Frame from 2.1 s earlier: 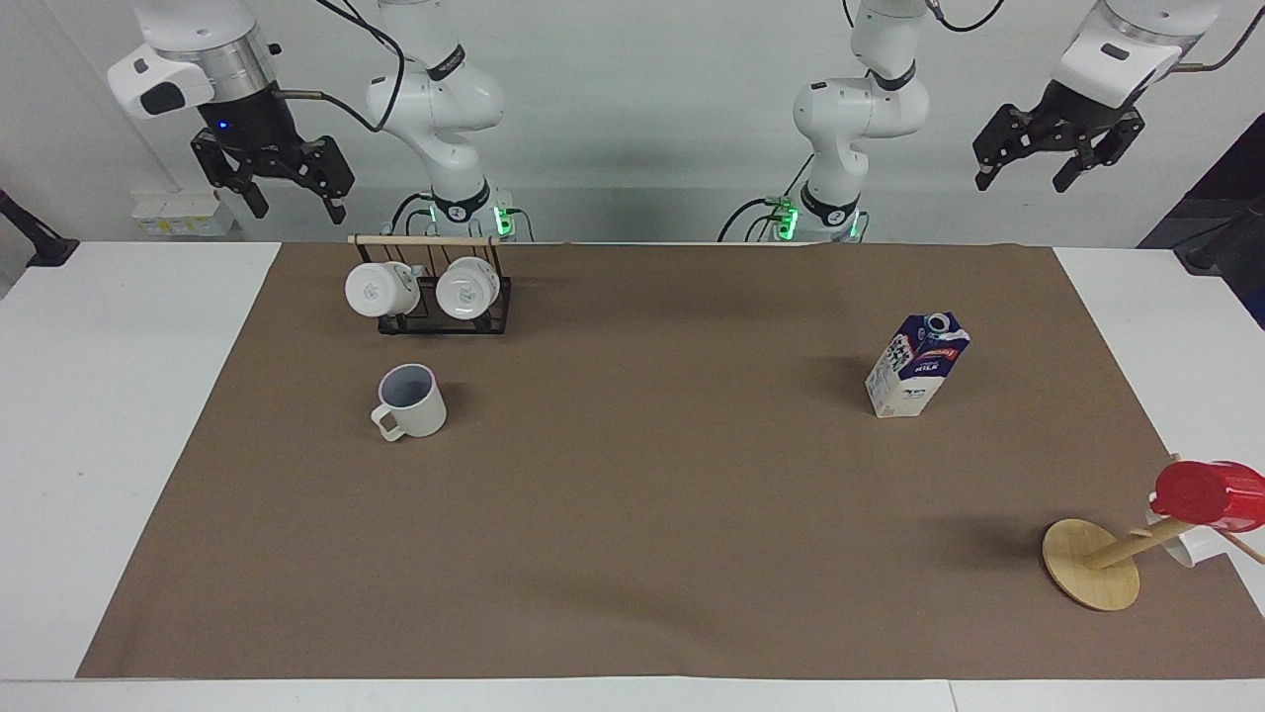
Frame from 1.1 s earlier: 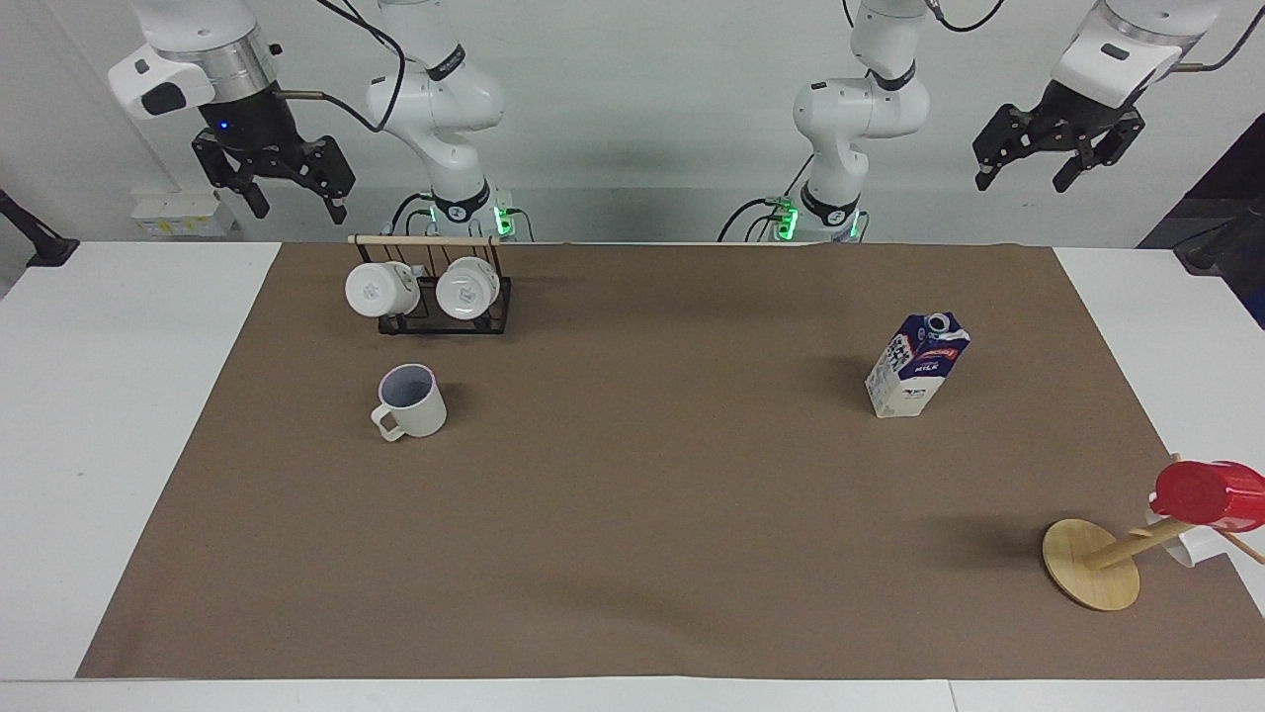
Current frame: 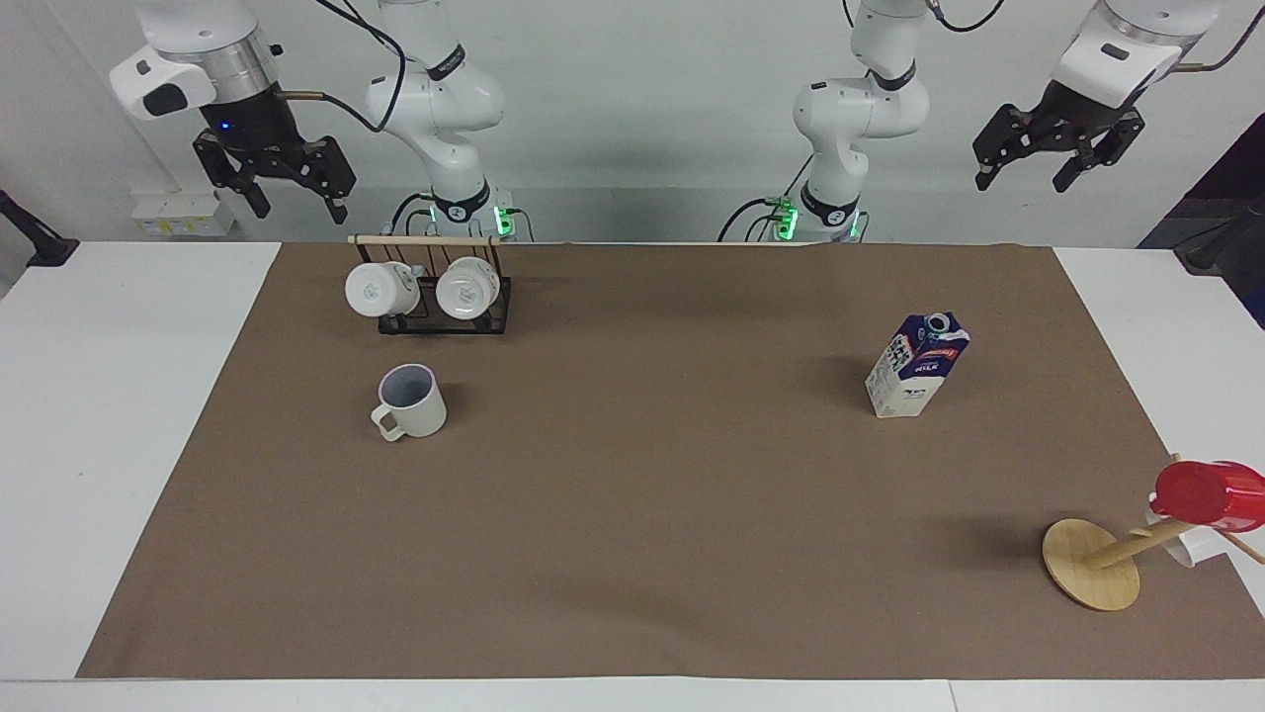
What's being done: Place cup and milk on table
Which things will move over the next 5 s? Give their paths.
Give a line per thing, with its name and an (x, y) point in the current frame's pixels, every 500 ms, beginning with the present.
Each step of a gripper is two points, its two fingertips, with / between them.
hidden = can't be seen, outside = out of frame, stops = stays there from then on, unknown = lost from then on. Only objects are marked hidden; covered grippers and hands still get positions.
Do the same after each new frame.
left gripper: (263, 218)/(340, 222) (263, 218)/(340, 223) (284, 254)/(363, 258) (355, 329)/(430, 327) (391, 381)/(457, 381) (397, 393)/(457, 393) (405, 399)/(458, 399) (413, 403)/(453, 406) (423, 404)/(438, 408) (421, 407)/(434, 411) (448, 400)/(459, 404)

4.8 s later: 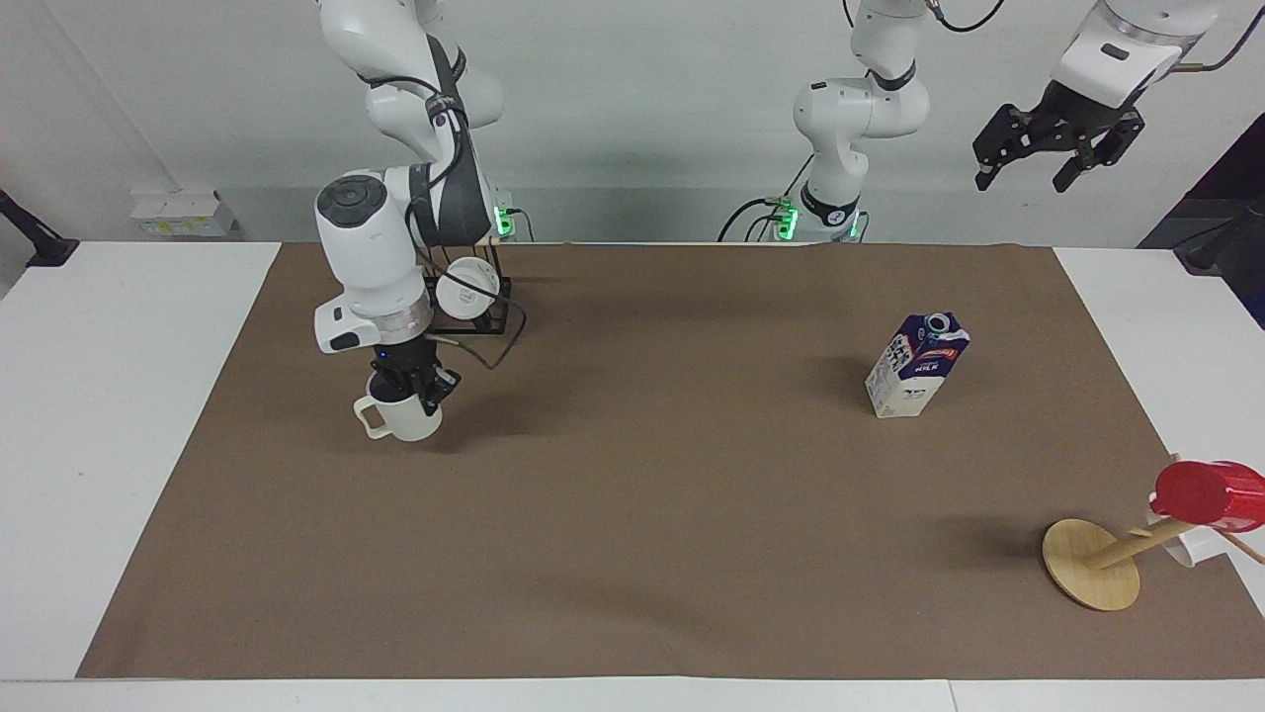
white mug with dark interior: (403, 405) (466, 382) (532, 370) (595, 380) (630, 391) stops
left gripper: (419, 409)/(431, 413) (485, 388)/(495, 392) (552, 378)/(562, 382) (614, 388)/(624, 393) (647, 399)/(657, 404) (650, 401)/(660, 407) (649, 400)/(661, 407) (643, 395)/(675, 408) (621, 385)/(674, 403) (572, 364)/(634, 382) (502, 334)/(569, 350)
right gripper: (982, 188)/(1059, 190) (982, 188)/(1059, 190) (982, 188)/(1059, 190) (982, 188)/(1059, 190) (982, 188)/(1059, 190) (982, 188)/(1059, 190) (965, 208)/(1040, 210) (929, 265)/(998, 267) (903, 318)/(964, 319) (904, 336)/(951, 336) (900, 336)/(930, 336)

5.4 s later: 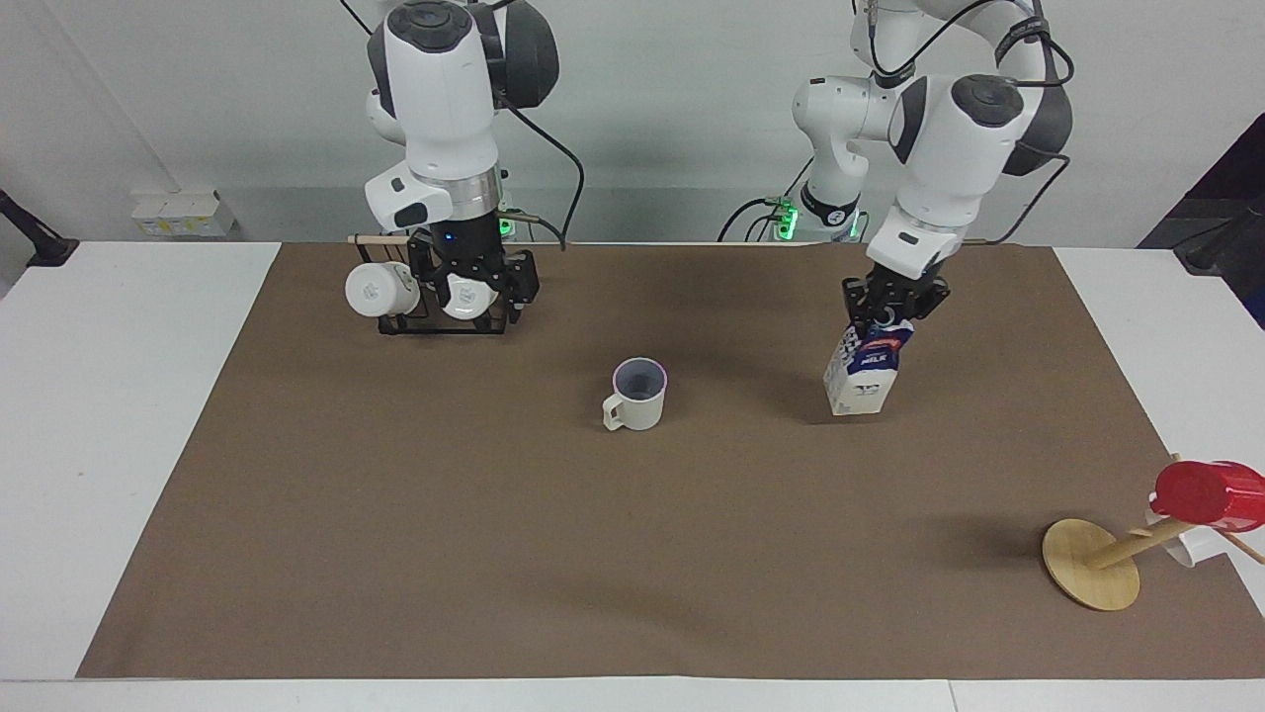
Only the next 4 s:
blue and white milk carton: (870, 362) (790, 360) (742, 376) (732, 381) stops
left gripper: (443, 312)/(510, 324) (381, 290)/(454, 304) (331, 272)/(407, 283) (282, 256)/(357, 264) (259, 233)/(335, 239) (263, 231)/(340, 235) stops
right gripper: (862, 330)/(891, 330) (782, 332)/(810, 330) (733, 350)/(761, 348) (717, 356)/(761, 354) (728, 317)/(790, 311) (823, 266)/(891, 266) (896, 243)/(968, 246) (955, 227)/(1030, 231) (955, 227)/(1030, 231)

